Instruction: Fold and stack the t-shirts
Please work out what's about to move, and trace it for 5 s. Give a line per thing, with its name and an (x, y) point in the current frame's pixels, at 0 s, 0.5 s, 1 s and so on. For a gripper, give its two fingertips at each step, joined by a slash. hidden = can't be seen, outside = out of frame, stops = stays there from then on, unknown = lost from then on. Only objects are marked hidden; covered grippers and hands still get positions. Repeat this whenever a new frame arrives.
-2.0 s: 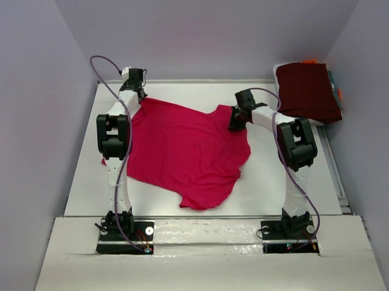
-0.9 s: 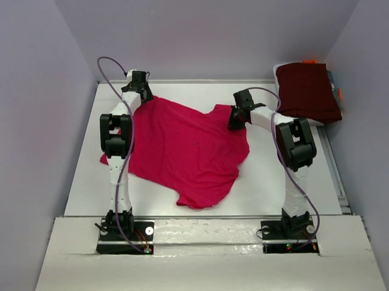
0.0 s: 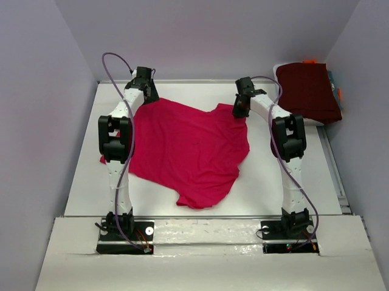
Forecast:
crimson t-shirt: (181, 148) (181, 148) (181, 148) (181, 148) (181, 146) (182, 142) (182, 138) stops
robot's left gripper: (139, 105)/(153, 101) (142, 115)/(156, 112) (141, 116)/(155, 113) (141, 116)/(155, 113) (141, 116)/(155, 113) (141, 110)/(153, 106) (143, 107)/(155, 102) (145, 108)/(158, 104) (143, 96)/(157, 92) (145, 101)/(158, 98) (145, 105)/(158, 102)
robot's right gripper: (236, 117)/(236, 117) (240, 123)/(240, 123) (242, 124)/(242, 124) (239, 122)/(239, 122) (236, 113)/(236, 113) (239, 109)/(239, 109) (234, 102)/(244, 106) (237, 104)/(249, 108) (234, 117)/(238, 118) (238, 137)/(238, 137) (239, 144)/(239, 144)

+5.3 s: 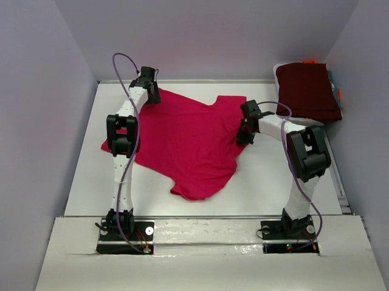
crimson t-shirt: (182, 138) (182, 138) (182, 138) (182, 138) (184, 137) (189, 135) stops
robot's left gripper: (142, 106)/(155, 103) (139, 110)/(150, 107) (135, 114)/(146, 109) (134, 117)/(145, 112) (139, 120)/(150, 116) (147, 125)/(158, 120) (149, 124)/(161, 118) (142, 123)/(153, 115) (141, 119)/(152, 111) (140, 120)/(152, 111) (142, 118)/(156, 109)
robot's right gripper: (238, 144)/(238, 144) (238, 145)/(238, 145) (240, 146)/(240, 146) (247, 129)/(247, 129) (243, 117)/(243, 117) (254, 111)/(254, 111) (254, 118)/(254, 118) (258, 113)/(258, 113) (253, 119)/(253, 119) (240, 132)/(240, 133) (229, 154)/(238, 156)

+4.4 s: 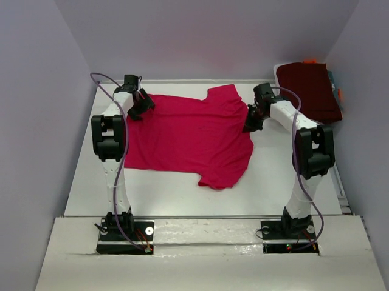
robot's left gripper: (141, 119)/(152, 110) (140, 121)/(154, 112) (149, 133)/(164, 125) (151, 134)/(166, 125) (152, 133)/(167, 125) (153, 134)/(168, 126) stops
robot's right gripper: (243, 132)/(243, 132) (229, 151)/(238, 153) (233, 173)/(242, 174) (238, 195)/(247, 198) (229, 185)/(236, 189) (227, 182)/(229, 183) (225, 165)/(225, 165) (213, 151)/(219, 154) (213, 145)/(225, 148) (223, 162)/(229, 164) (225, 166)/(228, 167)

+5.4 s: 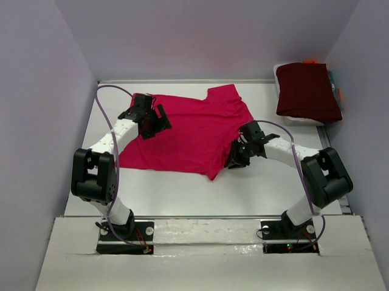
robot's right gripper: (224, 166)/(228, 167) (223, 163)/(227, 164) (222, 163)/(225, 164) (221, 165)/(221, 165) (215, 143)/(215, 143) (207, 147)/(207, 147) (218, 153)/(218, 153) (229, 178)/(232, 178) (229, 176)/(243, 178) (234, 172)/(238, 172) (233, 165)/(237, 165)

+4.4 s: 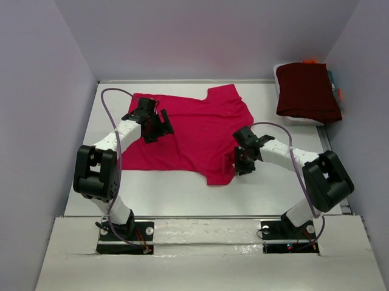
robot's left gripper: (158, 139)/(173, 133) (158, 139)/(173, 133) (158, 139)/(173, 133) (158, 139)/(173, 133) (159, 140)/(174, 134) (159, 140)/(174, 134) (159, 140)/(174, 134) (158, 141)/(174, 135) (156, 150)/(171, 143) (146, 155)/(161, 146) (141, 162)/(154, 152)
robot's right gripper: (236, 173)/(240, 173) (233, 166)/(237, 166) (234, 166)/(234, 166) (238, 171)/(238, 171) (240, 188)/(240, 188) (230, 198)/(230, 198) (218, 191)/(218, 191) (217, 186)/(228, 185) (219, 173)/(229, 173) (224, 166)/(234, 168) (227, 166)/(237, 168)

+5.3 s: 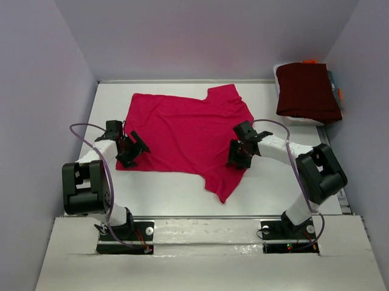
crimson t-shirt: (190, 136) (189, 136) (189, 136) (190, 138) (191, 141) stops
robot's left gripper: (137, 163)/(149, 152) (131, 165)/(141, 151) (126, 166)/(136, 152) (125, 166)/(135, 152) (123, 165)/(133, 151) (119, 163)/(130, 149) (121, 112)/(134, 100) (138, 99)/(152, 93) (136, 103)/(151, 100) (134, 106)/(149, 103) (129, 104)/(144, 100)
robot's right gripper: (228, 165)/(237, 167) (230, 162)/(239, 165) (230, 165)/(239, 168) (231, 176)/(240, 178) (231, 184)/(240, 187) (234, 189)/(244, 192) (223, 119)/(235, 123) (242, 87)/(253, 92) (239, 97)/(248, 102) stops

